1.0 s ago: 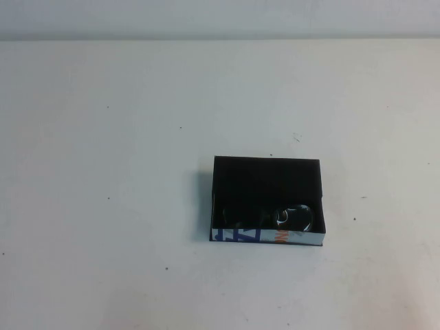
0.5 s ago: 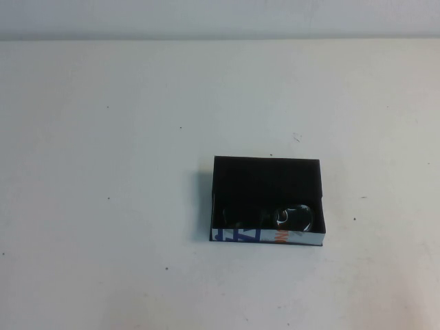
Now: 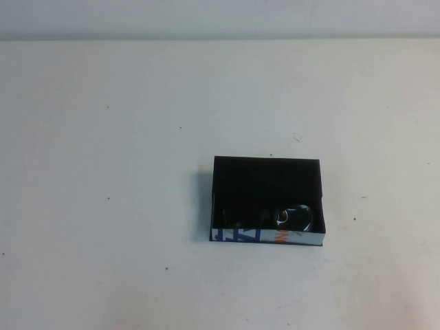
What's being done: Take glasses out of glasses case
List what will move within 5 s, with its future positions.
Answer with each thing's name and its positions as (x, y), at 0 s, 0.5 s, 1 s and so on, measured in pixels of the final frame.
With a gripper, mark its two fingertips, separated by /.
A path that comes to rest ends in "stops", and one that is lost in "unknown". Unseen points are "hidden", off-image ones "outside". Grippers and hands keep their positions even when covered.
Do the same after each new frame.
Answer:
black-framed glasses: (268, 217) (268, 217) (268, 217) (268, 218) (269, 224) (269, 225) (269, 225) (269, 225) (267, 215) (264, 197) (260, 179)
black robot gripper: outside outside outside outside (349, 177)/(338, 164) (297, 200)/(292, 183) (280, 214)/(276, 198) (275, 224)/(270, 210) (271, 220)/(266, 207) (267, 206)/(264, 194) (264, 192)/(263, 181)

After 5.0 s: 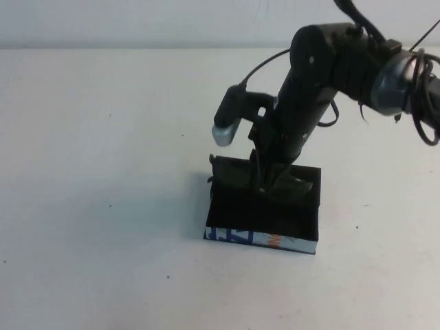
black-framed glasses: (260, 179) (351, 162) (430, 206) (410, 234) (408, 231) (406, 228) stops
black robot gripper: (264, 192)/(263, 181) (343, 165)/(331, 143) (426, 206)/(422, 187) (404, 231)/(399, 214) (417, 191)/(413, 171) (428, 158)/(425, 135) outside outside outside outside outside

